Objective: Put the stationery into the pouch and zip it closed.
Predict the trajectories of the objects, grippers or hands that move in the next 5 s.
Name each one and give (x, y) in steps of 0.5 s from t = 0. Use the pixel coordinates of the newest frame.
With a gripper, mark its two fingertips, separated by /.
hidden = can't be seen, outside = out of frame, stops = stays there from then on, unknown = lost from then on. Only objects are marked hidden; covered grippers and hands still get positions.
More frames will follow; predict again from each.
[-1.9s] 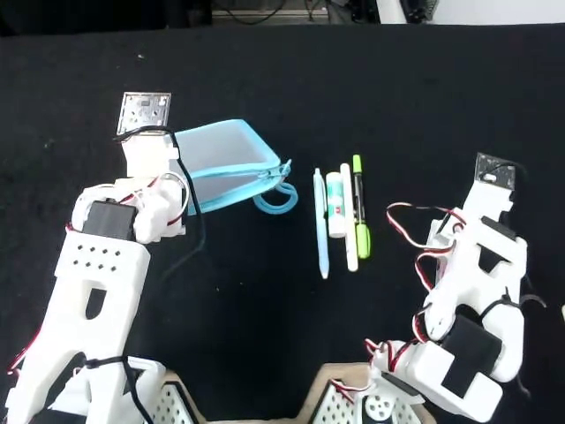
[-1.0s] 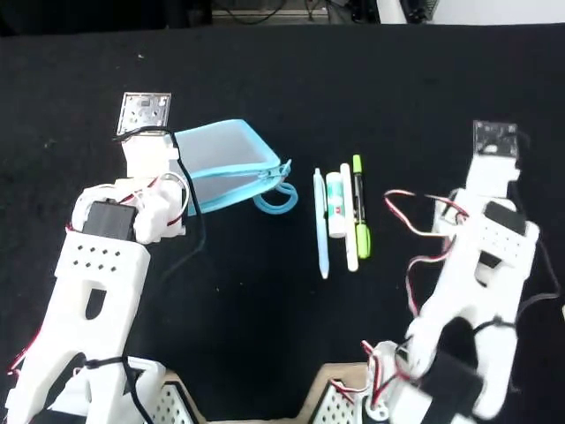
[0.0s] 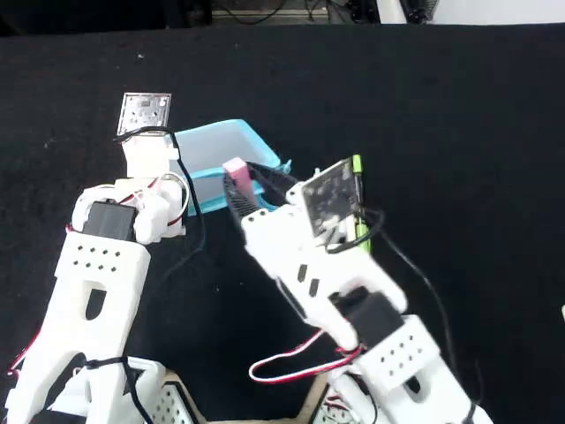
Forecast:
pink eraser: (238, 179) (236, 183) (248, 172) (370, 174) (421, 231) (421, 268) (418, 286) hidden hidden hidden (454, 212)
right gripper: (226, 175)/(247, 163) (223, 178)/(244, 166) (236, 166)/(260, 155) (357, 167)/(382, 164) (411, 225)/(432, 227) (415, 258)/(434, 262) (418, 265)/(437, 270) (431, 248)/(451, 254) (445, 231)/(465, 238) (438, 240)/(464, 248) (444, 205)/(471, 213)

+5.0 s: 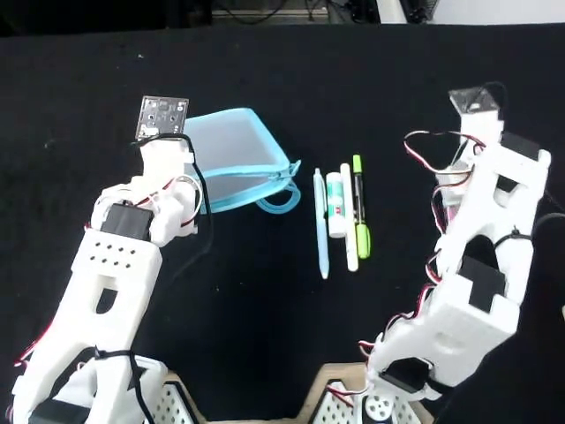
pink eraser: (454, 212) hidden hidden hidden (440, 235) (376, 204) (303, 190) (239, 195) (254, 185) (253, 183) (250, 171)
right gripper: (444, 205)/(471, 213) (446, 208)/(472, 216) (456, 207)/(478, 214) (460, 207)/(479, 215) (439, 218)/(459, 224) (364, 197)/(390, 194) (289, 186)/(313, 176) (225, 191)/(243, 176) (242, 182)/(260, 169) (242, 180)/(260, 166) (240, 164)/(260, 151)

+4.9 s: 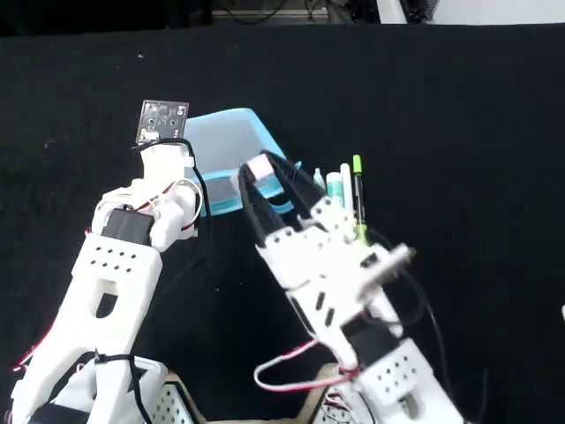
pink eraser: (252, 171) (241, 168) (243, 168) (244, 170) (251, 185) (258, 200) (263, 210) (259, 212) (245, 207) (228, 194) (218, 168)
right gripper: (244, 165)/(264, 151) (228, 161)/(245, 148) (229, 160)/(247, 148) (230, 160)/(247, 149) (239, 177)/(257, 167) (249, 194)/(268, 184) (255, 209)/(276, 199) (251, 215)/(273, 205) (236, 211)/(257, 201) (232, 203)/(253, 192) (282, 183)/(315, 176)

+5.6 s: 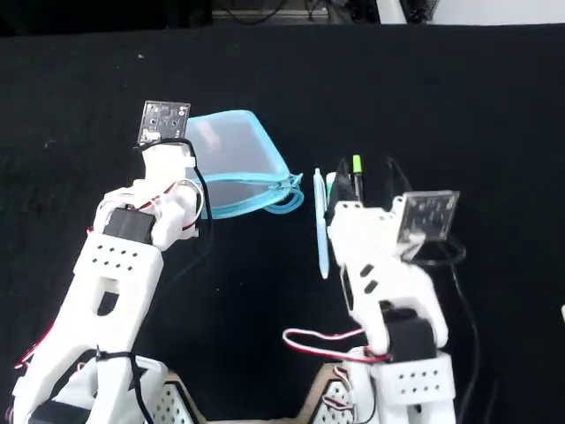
green and white glue stick: (335, 205) (335, 205) (335, 205) (335, 205) (334, 202) (369, 191) (410, 185) hidden hidden hidden hidden
right gripper: (343, 159)/(388, 157) (335, 176)/(375, 173) (326, 193)/(362, 189) (321, 193)/(348, 190) (325, 188)/(344, 187) (360, 179)/(380, 179) (401, 173)/(422, 176) (429, 189)/(449, 194) (458, 205)/(477, 213) (452, 219)/(472, 228) (451, 226)/(472, 235)

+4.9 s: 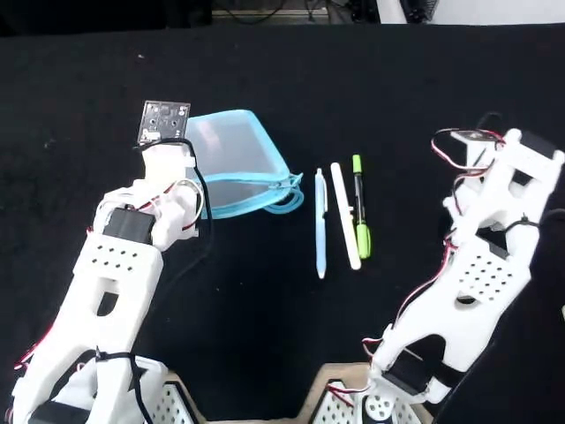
green and white glue stick: hidden hidden hidden hidden hidden hidden hidden hidden hidden (455, 197) (397, 208)
right gripper: (448, 231)/(469, 239) (460, 207)/(483, 216) (457, 203)/(480, 213) (459, 202)/(482, 212) (465, 204)/(486, 214) (465, 204)/(485, 214) (462, 203)/(480, 212) (458, 201)/(476, 210) (460, 190)/(479, 198) (448, 177)/(470, 183) (387, 186)/(409, 187)

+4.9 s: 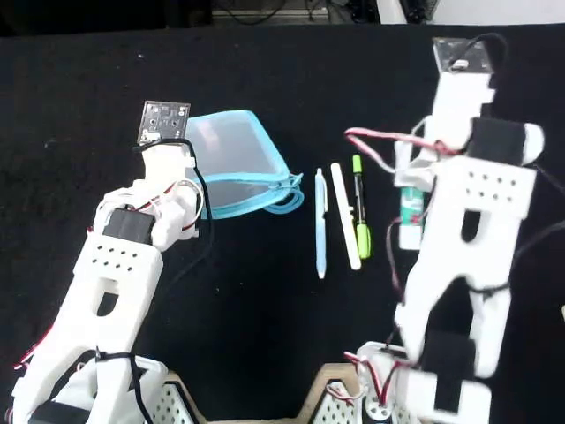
green and white glue stick: (412, 209) (339, 193) (292, 175) (243, 176) (243, 187) (257, 198) (264, 223) (253, 200) (254, 206) (256, 208) (253, 201)
right gripper: (403, 186)/(425, 189) (326, 174)/(352, 172) (275, 165)/(301, 157) (227, 170)/(248, 157) (228, 184)/(247, 170) (248, 192)/(267, 179) (262, 226)/(282, 214) (248, 199)/(267, 186) (251, 211)/(271, 199) (254, 219)/(273, 208) (251, 213)/(270, 201)

